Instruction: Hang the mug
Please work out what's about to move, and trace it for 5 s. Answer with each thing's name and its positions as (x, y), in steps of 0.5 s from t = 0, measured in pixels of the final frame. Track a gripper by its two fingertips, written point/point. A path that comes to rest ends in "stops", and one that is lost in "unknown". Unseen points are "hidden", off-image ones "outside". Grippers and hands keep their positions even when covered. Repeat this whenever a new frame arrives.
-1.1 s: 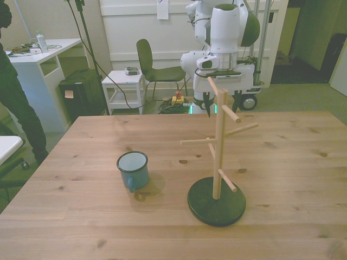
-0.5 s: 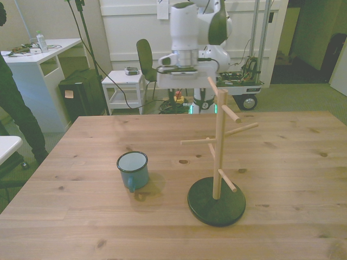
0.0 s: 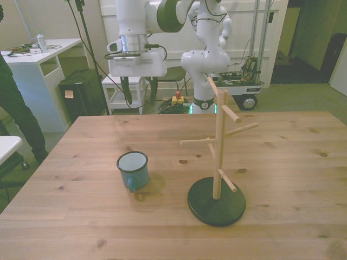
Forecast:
blue mug: (133, 171) (133, 171) (133, 171) (133, 171) (133, 171) (133, 171) (136, 171) (140, 167) (139, 157) (151, 143) (183, 138)
wooden mug tree: (218, 165) (218, 165) (218, 165) (218, 165) (218, 165) (218, 165) (218, 165) (218, 165) (218, 165) (218, 165) (227, 167)
gripper: (130, 104)/(150, 106) (108, 116)/(128, 119) (106, 136)/(126, 140) (112, 152)/(133, 156) (118, 161)/(139, 165) (119, 161)/(139, 165) (123, 161)/(133, 163) (129, 161)/(131, 162) (127, 148)/(128, 148) (141, 127)/(141, 127) (170, 126)/(170, 126)

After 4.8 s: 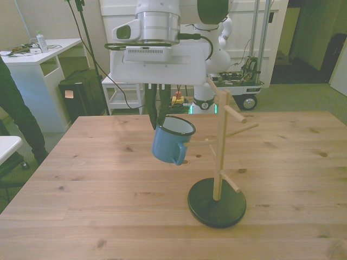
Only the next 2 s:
blue mug: (172, 139) (193, 137) (200, 136) (208, 142) (208, 153)
wooden mug tree: (219, 166) (234, 167) stops
gripper: (157, 125)/(158, 125) (178, 122)/(179, 122) (182, 122)/(183, 122) (198, 122)/(198, 122) (189, 117)/(200, 118)

